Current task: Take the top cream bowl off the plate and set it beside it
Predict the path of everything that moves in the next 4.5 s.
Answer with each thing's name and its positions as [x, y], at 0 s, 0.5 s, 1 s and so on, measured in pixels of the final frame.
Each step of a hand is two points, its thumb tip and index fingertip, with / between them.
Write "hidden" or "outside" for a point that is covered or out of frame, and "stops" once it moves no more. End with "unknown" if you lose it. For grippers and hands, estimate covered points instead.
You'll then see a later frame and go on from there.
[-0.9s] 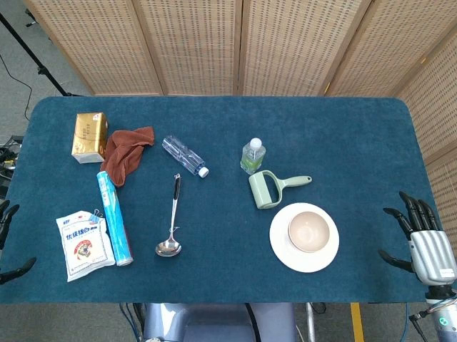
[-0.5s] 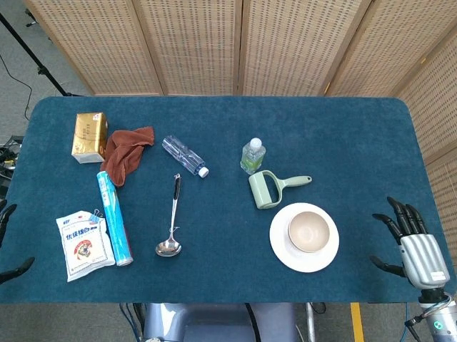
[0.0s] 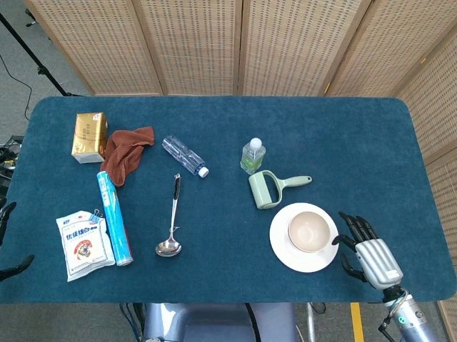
cream bowl: [309, 232] [309, 232] [309, 232] [309, 232] [309, 232] [309, 232] [308, 225] [283, 221] [245, 227] [231, 233]
right robot hand: [342, 255]/[333, 244] [328, 258]/[321, 249] [324, 255]/[317, 246] [320, 254]/[313, 244] [318, 254]/[313, 244] [318, 253]/[316, 248] [317, 247]/[316, 243] [295, 242]/[293, 238] [260, 246]/[257, 242] [250, 255]/[235, 231]

